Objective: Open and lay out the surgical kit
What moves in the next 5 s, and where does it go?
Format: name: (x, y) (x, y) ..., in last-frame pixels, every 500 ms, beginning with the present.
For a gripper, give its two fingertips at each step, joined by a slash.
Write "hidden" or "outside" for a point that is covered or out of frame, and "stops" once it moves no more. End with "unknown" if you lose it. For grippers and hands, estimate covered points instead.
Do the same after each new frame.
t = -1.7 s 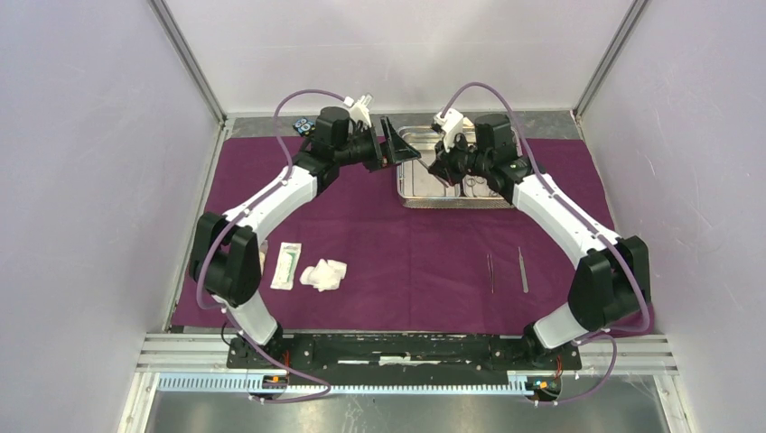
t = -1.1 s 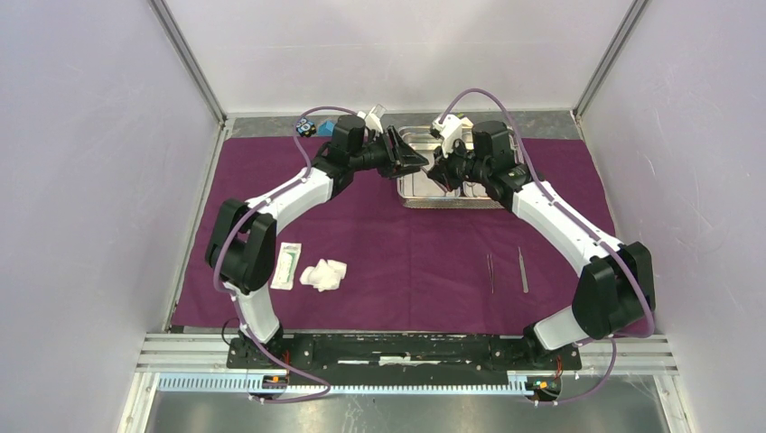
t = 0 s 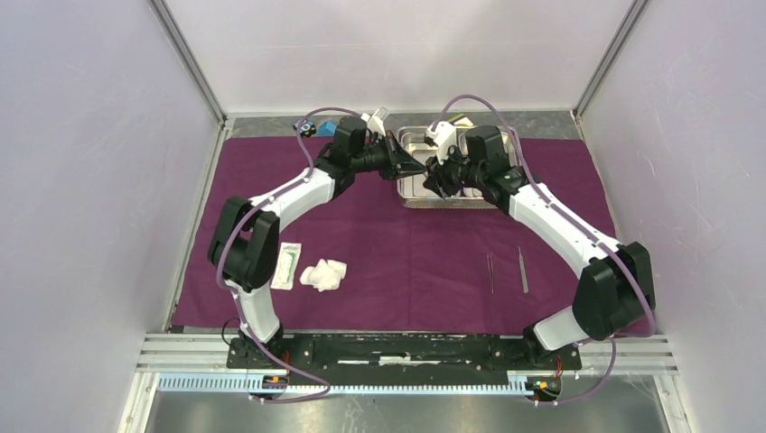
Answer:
thin metal tweezers: (433, 177) (431, 189) (436, 193) (437, 194) (438, 195) (440, 194) (448, 198) (476, 213) (496, 243) (494, 259) (486, 261)
robot's left gripper: (426, 169)/(426, 169) (426, 177)/(426, 177) (430, 178)/(430, 178) (432, 180)/(432, 180) (433, 181)/(433, 181) (433, 182)/(433, 182) (429, 179)/(434, 179) (386, 147)/(402, 147) (383, 153)/(400, 154) (380, 160)/(398, 161) (377, 161)/(396, 162)
robot's right gripper: (424, 184)/(429, 177) (424, 191)/(434, 178) (427, 199)/(433, 192) (427, 200)/(432, 195) (428, 192)/(433, 187) (431, 193)/(433, 190) (435, 192)/(436, 192) (466, 209)/(466, 209) (493, 249)/(493, 249) (490, 258)/(490, 258) (480, 261)/(480, 261)

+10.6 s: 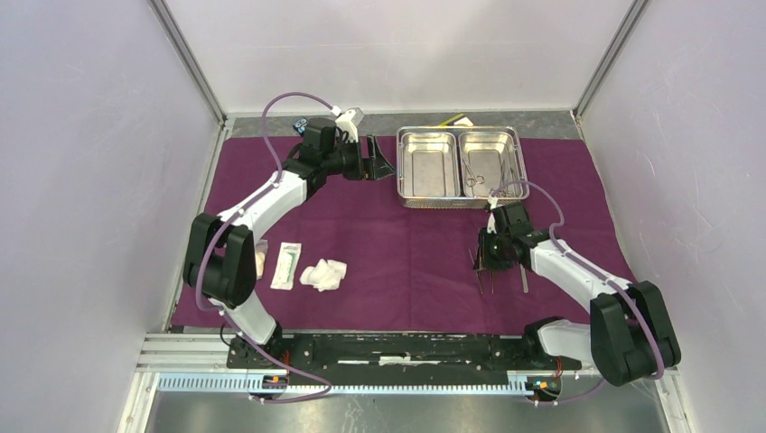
robot's right gripper: (474, 267)/(479, 267) (474, 262)/(480, 261) (470, 246)/(476, 244) (468, 249)/(473, 247) stops

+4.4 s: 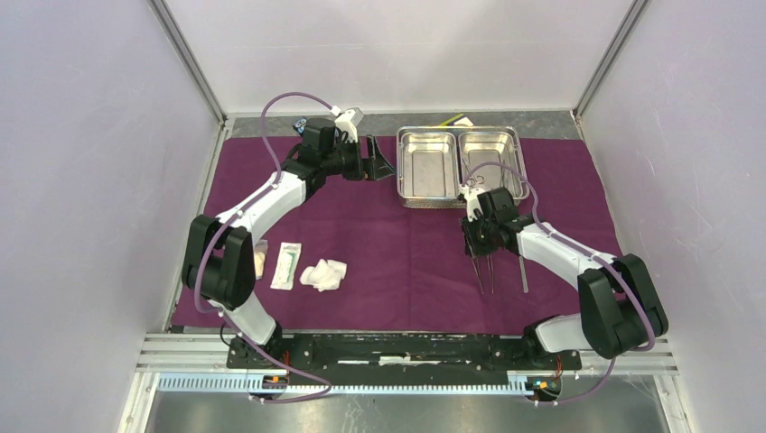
robot's left gripper: (374, 170)/(394, 171) (374, 171)/(394, 172) (374, 171)/(394, 172) (374, 171)/(394, 172) (374, 172)/(394, 173) (374, 172)/(394, 173) (374, 172)/(394, 173) (374, 172)/(394, 173) (372, 171)/(393, 172) (363, 171)/(385, 177) (355, 175)/(377, 188)
robot's right gripper: (466, 251)/(471, 249) (466, 252)/(471, 249) (466, 253)/(471, 251) (467, 254)/(472, 252) (468, 254)/(473, 252) (469, 253)/(474, 251) (469, 253)/(474, 251) (468, 253)/(474, 251) (465, 218)/(473, 213) (480, 165)/(490, 160) (488, 165)/(501, 160)

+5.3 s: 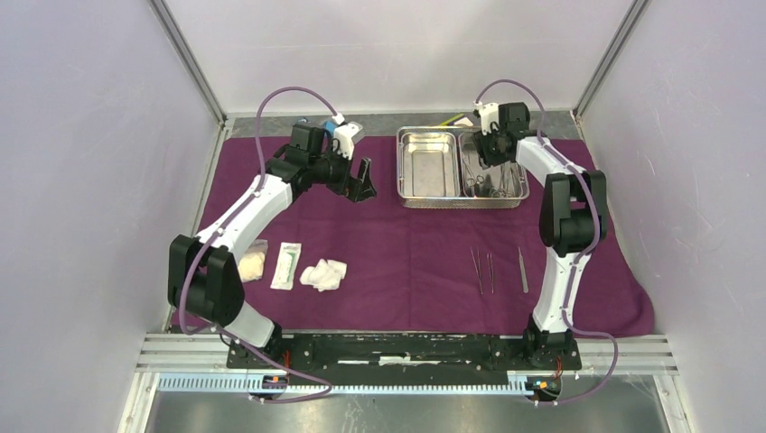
ring-handled steel clamp: (502, 179) (502, 179) (502, 179) (502, 179) (502, 179) (501, 179) (498, 179) (497, 178) (497, 178) (494, 176) (487, 171)
robot's left gripper: (354, 180)/(376, 193) (357, 180)/(378, 193) (359, 182)/(379, 194) (360, 186)/(379, 197) (360, 185)/(379, 197) (365, 180)/(384, 191) (368, 176)/(386, 186) stops
robot's right gripper: (481, 163)/(493, 158) (472, 168)/(483, 163) (482, 169)/(493, 163) (499, 176)/(510, 169) (497, 185)/(508, 179) (495, 181)/(504, 178) (486, 177)/(493, 174) (494, 171)/(504, 166) (498, 185)/(509, 180) (492, 185)/(502, 181) (483, 171)/(490, 168)

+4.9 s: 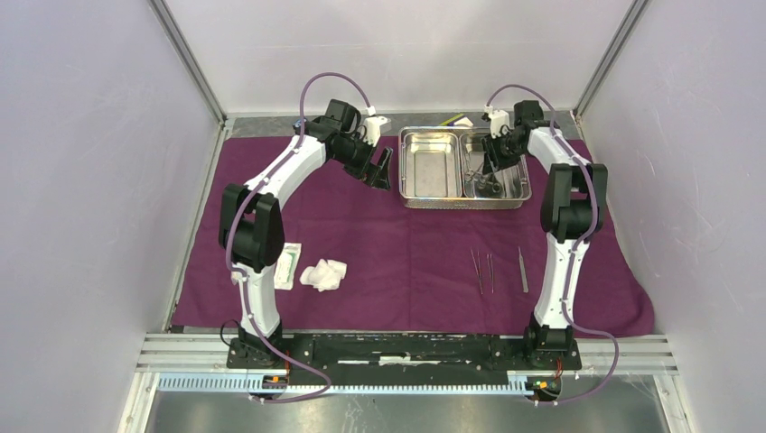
robot's right gripper: (483, 172)/(491, 169) (479, 169)/(487, 165) (462, 175)/(469, 171) (461, 175)/(467, 172) (468, 176)/(475, 173) (464, 183)/(471, 180) (461, 188)/(468, 186) (458, 188)/(464, 184) (468, 185)/(475, 181) (466, 180)/(473, 177) (462, 181)/(469, 179)

